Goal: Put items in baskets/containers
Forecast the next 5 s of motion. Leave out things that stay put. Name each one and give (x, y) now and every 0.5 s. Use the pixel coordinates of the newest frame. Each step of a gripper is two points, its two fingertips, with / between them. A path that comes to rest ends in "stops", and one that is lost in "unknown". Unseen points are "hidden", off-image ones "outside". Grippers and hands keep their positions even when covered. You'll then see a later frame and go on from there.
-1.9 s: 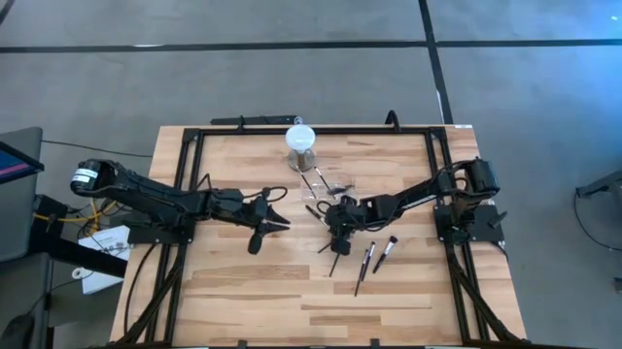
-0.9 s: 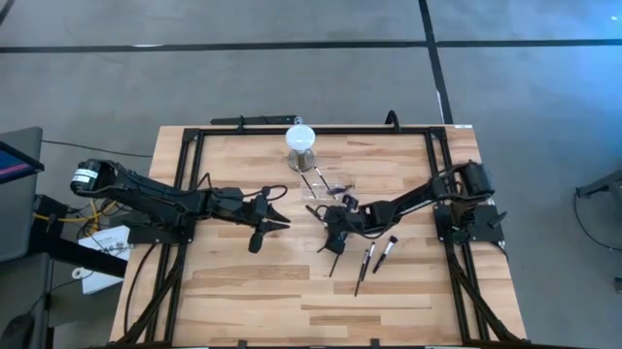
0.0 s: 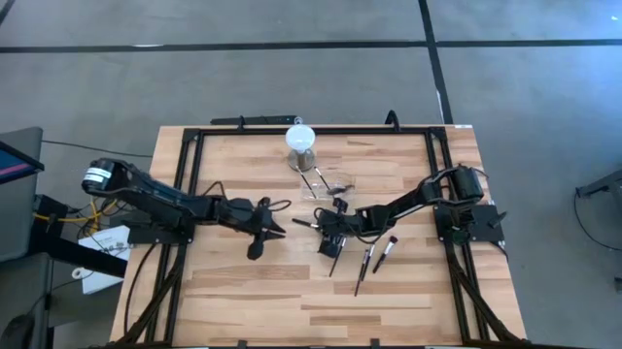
thick black makeup brush: (309, 225) (301, 233) (302, 233) (302, 234) (301, 215) (300, 196) (299, 195) (298, 198) (299, 202) stops
robot's left gripper: (285, 233)/(285, 236) (291, 228)/(290, 236) (291, 229)/(291, 237) (293, 232)/(293, 234) (294, 227)/(294, 229) (287, 197)/(287, 200) (287, 199)/(287, 202) (287, 203)/(287, 206) stops
robot's right gripper: (317, 233)/(317, 232) (309, 237)/(309, 236) (306, 235)/(306, 234) (306, 235)/(306, 233) (308, 227)/(309, 223) (329, 212)/(329, 206) (304, 202)/(306, 188) (301, 214)/(301, 201) (302, 209)/(303, 197) (301, 214)/(301, 201) (301, 207)/(301, 205)

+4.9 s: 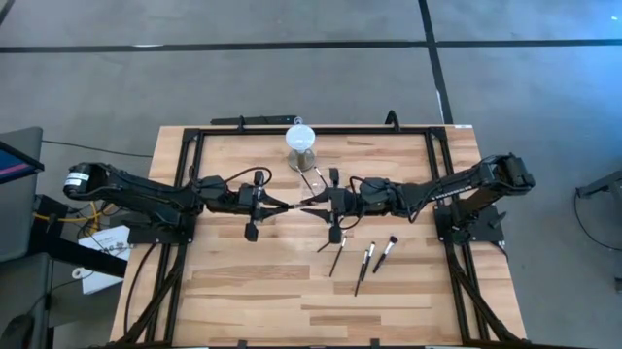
thick black makeup brush: (299, 205) (298, 202) (327, 183) (319, 188) hidden hidden hidden hidden hidden hidden hidden
thin black makeup brush: (333, 239) (333, 239) (333, 239) (333, 239) (333, 239) (333, 239) (333, 239) (333, 239) (329, 241) (323, 244) (314, 248)
robot's left gripper: (288, 206)/(288, 209) (288, 199)/(288, 205) (287, 190)/(288, 196) (287, 190)/(288, 196) (287, 190)/(288, 196) (288, 194)/(288, 201) (299, 220)/(299, 226) (318, 232)/(320, 237) (325, 241)/(326, 247) (320, 240)/(320, 244) (305, 233)/(306, 235)
robot's right gripper: (301, 209)/(301, 203) (302, 202)/(302, 201) (327, 177)/(328, 176) (326, 176)/(327, 175) (324, 179)/(326, 176) (315, 195)/(317, 191) (314, 208)/(315, 203) stops

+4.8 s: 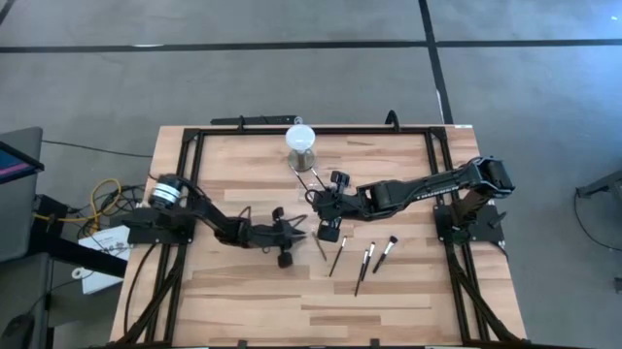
thin black makeup brush: (319, 245) (306, 252) (294, 258) (282, 265) (285, 261) (286, 256) (286, 250) (286, 245) (286, 244) (286, 244) (286, 237)
robot's left gripper: (305, 234)/(306, 237) (299, 256)/(297, 263) (292, 255)/(289, 266) (283, 259)/(278, 269) (281, 254)/(278, 260) (283, 255)/(283, 255) (286, 250)/(285, 250) (288, 247)/(287, 248) (286, 246)/(285, 247) (285, 246)/(285, 247) (288, 240)/(287, 244)
robot's right gripper: (315, 207)/(316, 202) (314, 207)/(316, 202) (314, 207)/(316, 202) (314, 207)/(316, 202) (310, 224)/(311, 220) (299, 250)/(299, 242) (293, 255)/(295, 244) (292, 250)/(293, 244) (292, 252)/(293, 246) stops

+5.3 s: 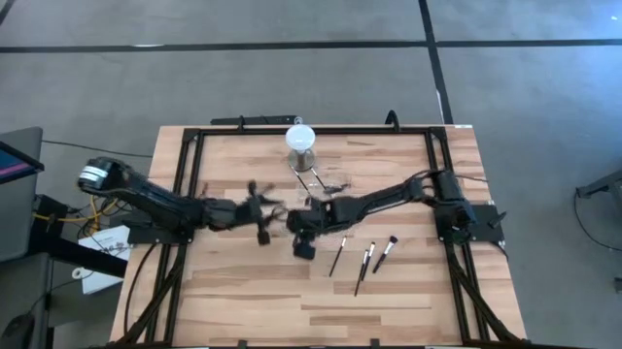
thin black makeup brush: (288, 222) (301, 189) (297, 195) (294, 197) (294, 195) (293, 193) (292, 192) (292, 191) (291, 191) (291, 188) (295, 184)
robot's left gripper: (286, 204)/(288, 211) (271, 186)/(272, 193) (286, 184)/(287, 191) (286, 186)/(287, 193) (286, 187)/(286, 194) (283, 185)/(283, 193) (284, 186)/(284, 191) (289, 188)/(289, 190) (288, 189)/(288, 189) (288, 188)/(288, 188) (290, 178)/(290, 178)
robot's right gripper: (297, 231)/(297, 231) (309, 193)/(309, 193) (297, 199)/(297, 198) (294, 198)/(294, 197) (295, 198)/(295, 197) (295, 198)/(295, 197) (294, 196)/(294, 195) (294, 196)/(294, 195) (294, 196)/(294, 194) (295, 199)/(295, 194) (320, 196)/(322, 187)

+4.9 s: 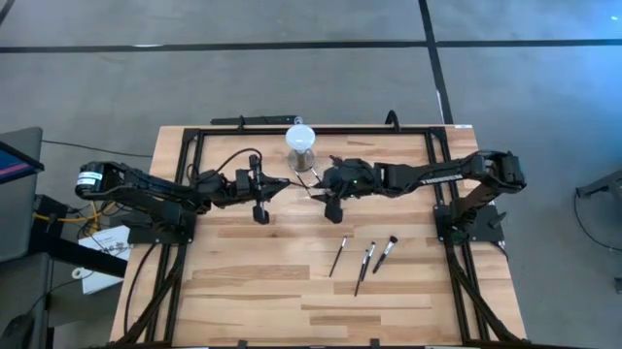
slim black and silver makeup brush: (337, 257) (337, 257) (337, 257) (337, 257) (337, 257) (337, 257) (328, 254) (312, 249) (300, 240) (296, 237) (295, 228)
robot's left gripper: (290, 181)/(290, 182) (297, 174)/(297, 175) (300, 173)/(301, 175) (298, 167)/(300, 170) (292, 171)/(293, 175) (292, 171)/(293, 174) (292, 171)/(293, 175) (298, 220)/(297, 225) (294, 236)/(293, 245) (294, 238)/(293, 242) (294, 234)/(294, 235)
robot's right gripper: (311, 197)/(313, 188) (324, 194)/(327, 185) (323, 194)/(326, 184) (323, 199)/(325, 190) (335, 240)/(334, 230) (338, 252)/(336, 244) (329, 253)/(327, 247) (311, 250)/(311, 250) (299, 241)/(299, 241) (298, 238)/(298, 237) (296, 235)/(296, 230)

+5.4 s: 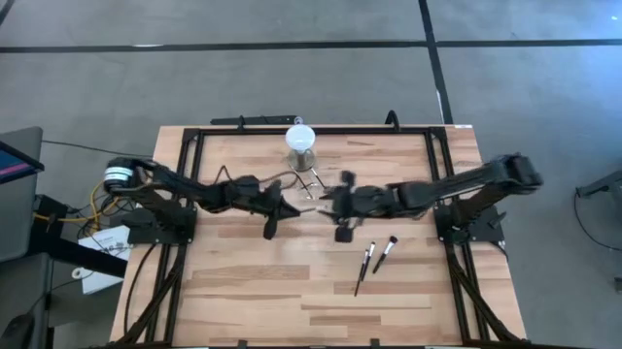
slim black and silver makeup brush: (295, 212) (294, 206) (299, 206) (300, 206) (299, 207) (298, 203) (310, 200) (321, 197) (325, 195) (329, 193) (332, 190)
robot's left gripper: (300, 215)/(300, 215) (295, 206)/(295, 207) (297, 209)/(297, 210) (297, 208)/(297, 209) (297, 208)/(297, 209) (298, 205)/(297, 208) (298, 194)/(298, 201) stops
robot's right gripper: (317, 211)/(318, 200) (314, 201)/(317, 190) (308, 212)/(308, 200) (309, 209)/(309, 204) (308, 211)/(308, 207) (309, 205)/(309, 204) (324, 190)/(324, 190) (349, 177)/(350, 177) (350, 180)/(352, 178) (345, 191)/(349, 187) (362, 234)/(363, 228)

